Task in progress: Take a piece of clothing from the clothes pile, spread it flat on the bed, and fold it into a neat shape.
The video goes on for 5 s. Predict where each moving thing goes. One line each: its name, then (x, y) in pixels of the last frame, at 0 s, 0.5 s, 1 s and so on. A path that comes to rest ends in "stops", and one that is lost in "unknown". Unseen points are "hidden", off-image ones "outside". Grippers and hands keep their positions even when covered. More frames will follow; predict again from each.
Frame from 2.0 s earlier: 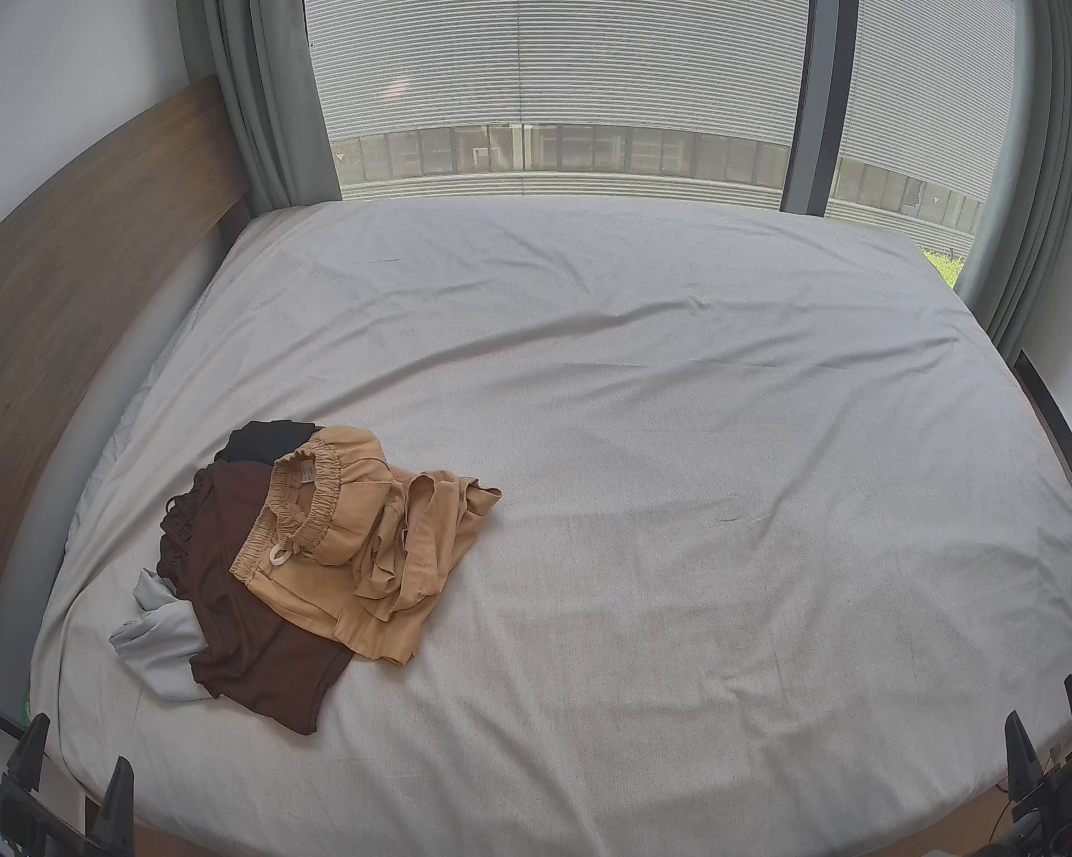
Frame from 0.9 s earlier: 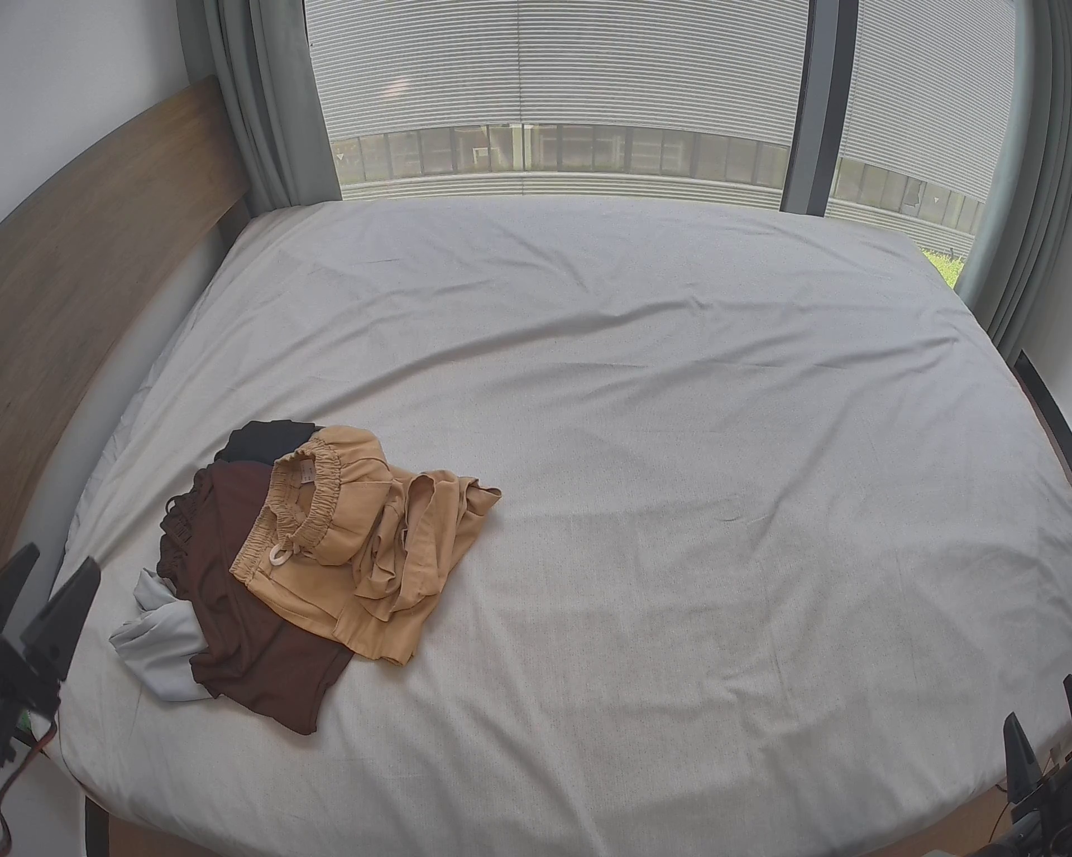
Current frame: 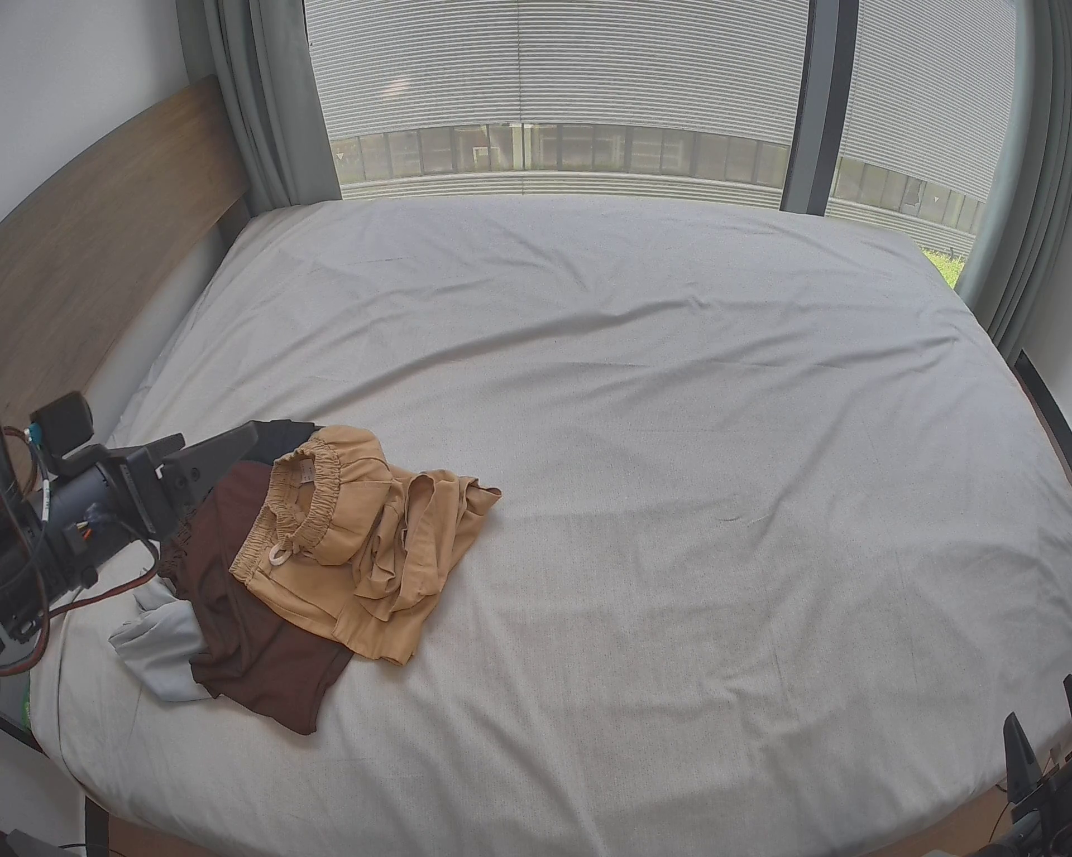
robot's left gripper: (187, 446) (250, 468) (268, 480) (288, 492) (305, 483) (327, 476) (344, 470) (350, 473) (344, 470) (319, 423) (312, 412)

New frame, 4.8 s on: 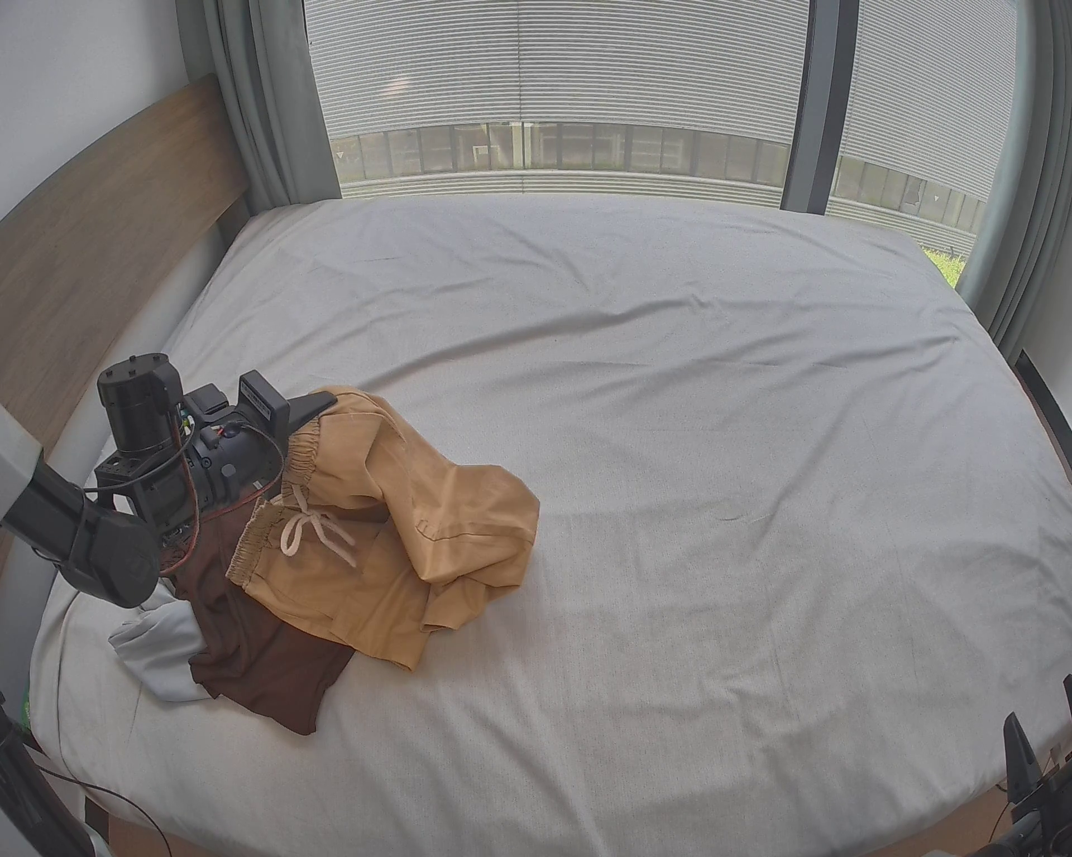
tan drawstring shorts: (379, 529) (382, 532) (399, 509) (431, 502) (459, 505) (497, 493) (546, 476) (598, 459) (620, 485) (615, 509) (610, 537)
robot's left gripper: (314, 408) (313, 415) (316, 347) (353, 318) (402, 297) (463, 240) (516, 182) (580, 145) (601, 229) (599, 285) (575, 368)

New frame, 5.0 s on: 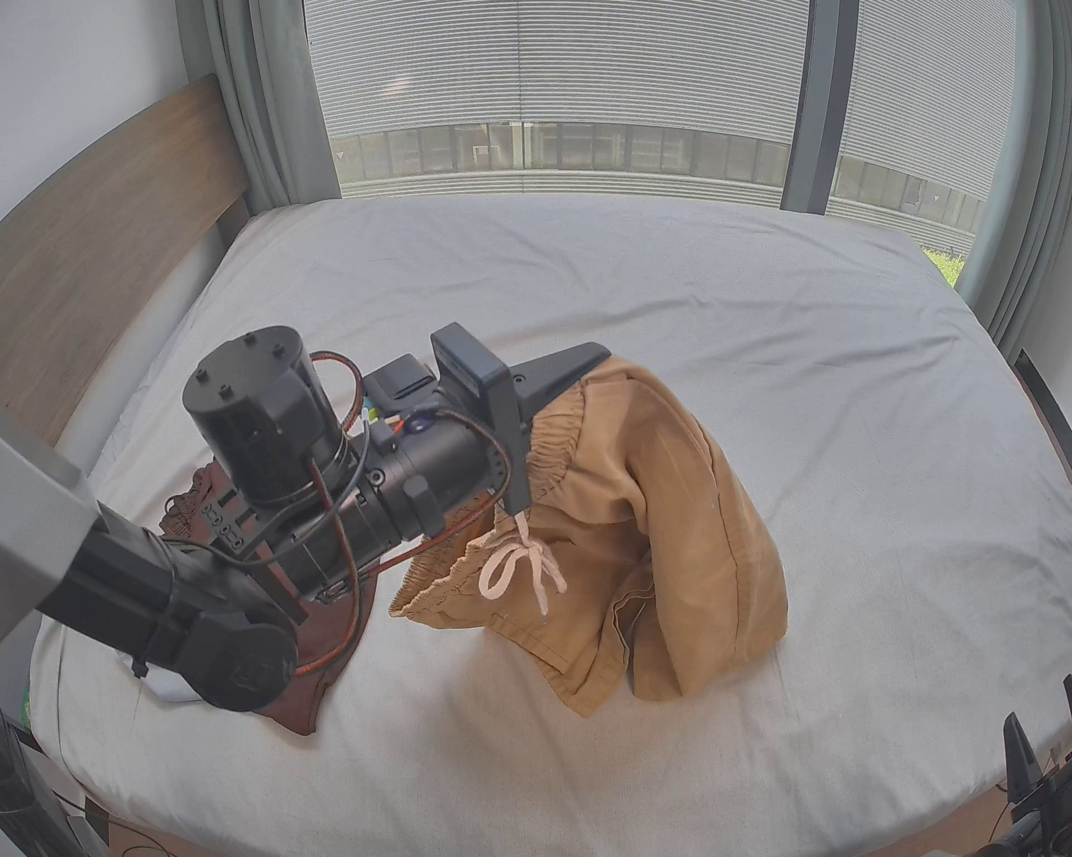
tan drawstring shorts: (610, 537) (596, 562) (595, 586) (593, 588) (591, 586) (588, 583) (586, 581) stops
robot's left gripper: (575, 368) (488, 439) (471, 513) (448, 518) (450, 500) (449, 486) (448, 476) (446, 486) (441, 489) (434, 471) (435, 471)
robot's right gripper: (1052, 711) (1052, 711) (1052, 711) (1052, 710) outside outside (980, 462) (885, 558) (834, 616) (796, 644) (759, 663)

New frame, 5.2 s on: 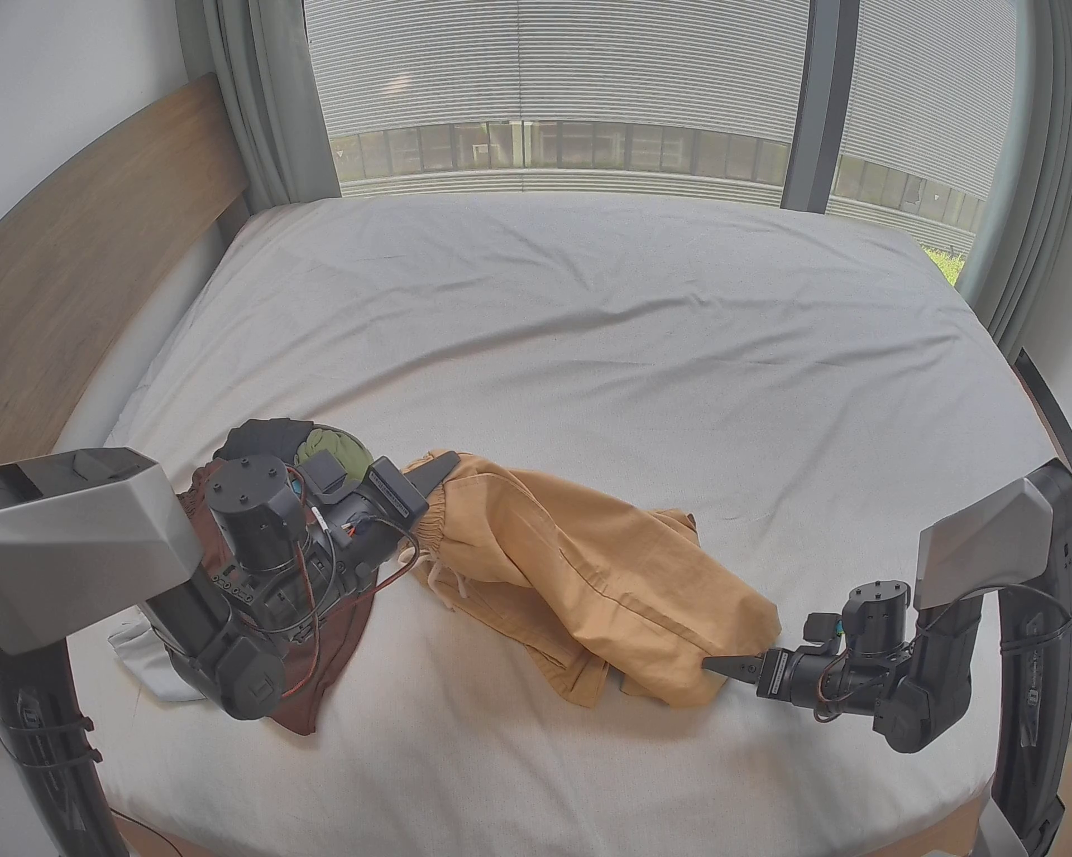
tan drawstring shorts: (580, 576) (579, 574) (578, 572) (578, 571) (578, 571) (578, 569) (578, 568) (578, 567) (578, 565) (589, 576) (603, 579)
robot's left gripper: (436, 470) (436, 467) (434, 461) (434, 458) (435, 456) (435, 454) (435, 452) (437, 450) (429, 440) (420, 478) (421, 507)
robot's right gripper: (745, 667) (721, 662) (719, 670) (736, 656) (722, 667) (710, 663) (719, 649) (722, 645) (745, 639) (792, 613) (832, 572)

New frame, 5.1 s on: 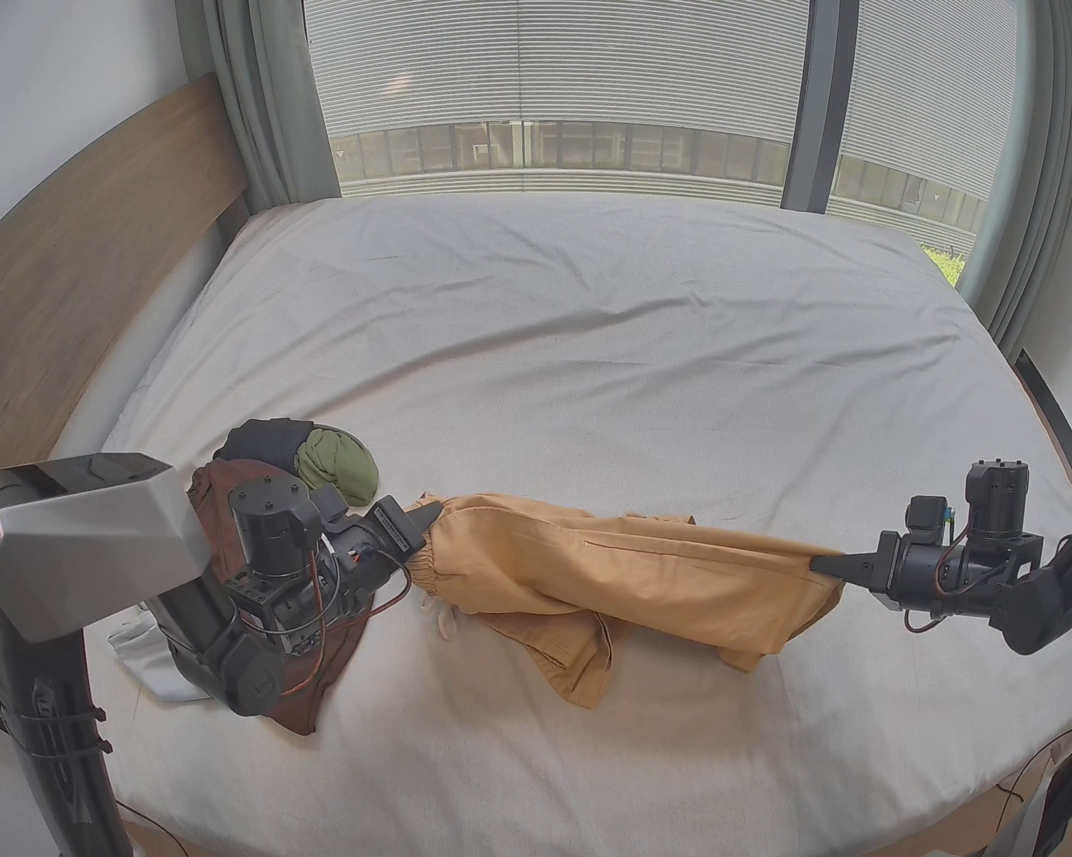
tan drawstring shorts: (606, 579) (601, 586) (601, 587) (602, 587) (604, 587) (606, 587) (605, 587) (601, 584) (599, 583) (589, 578) (578, 572)
robot's left gripper: (423, 516) (427, 532) (429, 527) (429, 524) (429, 519) (429, 514) (430, 511) (431, 501) (427, 499) (376, 504) (367, 491)
robot's right gripper: (834, 563) (805, 577) (789, 615) (778, 598) (789, 611) (795, 603) (775, 613) (771, 616) (763, 613) (758, 577) (778, 544)

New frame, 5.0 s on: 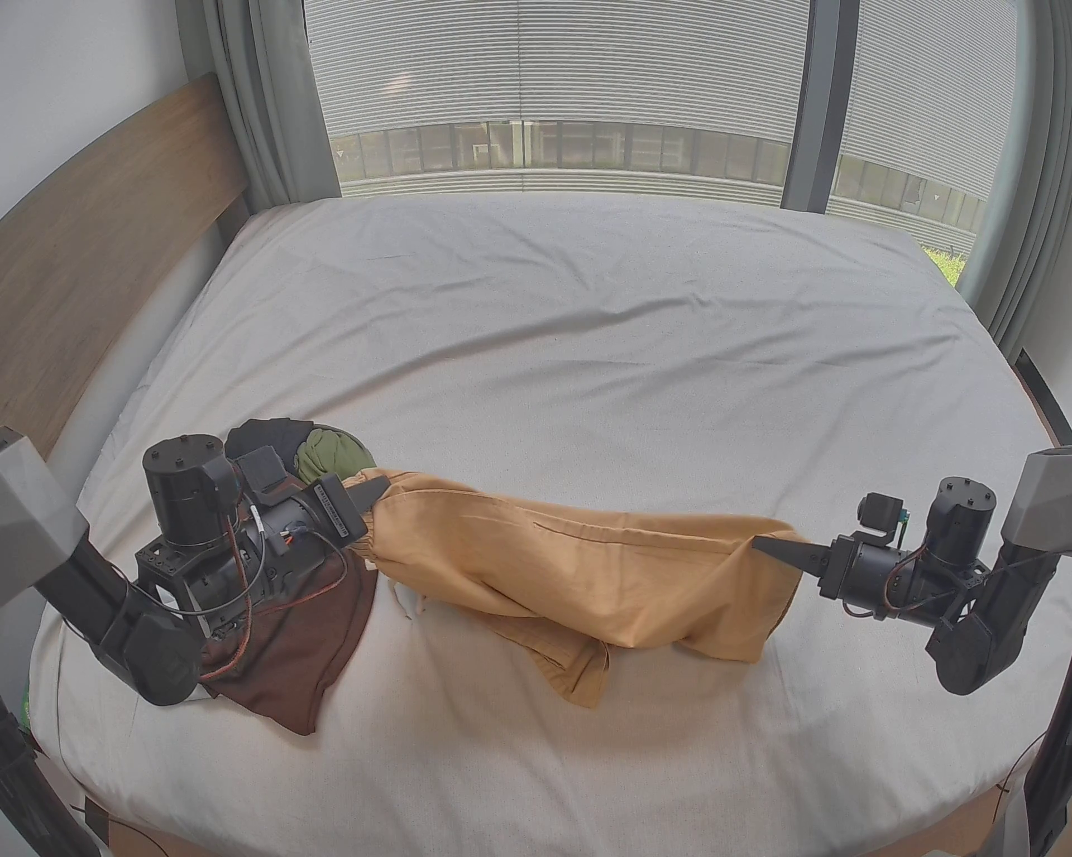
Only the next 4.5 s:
tan drawstring shorts: (578, 572) (581, 542) (584, 509) (588, 490) (578, 486) stops
robot's left gripper: (367, 491) (368, 449) (351, 399) (345, 409) (322, 396) (334, 381) (365, 393) (382, 375) (373, 379) (368, 378)
robot's right gripper: (778, 544) (818, 482) (850, 425) (881, 378) (881, 370) (866, 384) (837, 379) (815, 382) stops

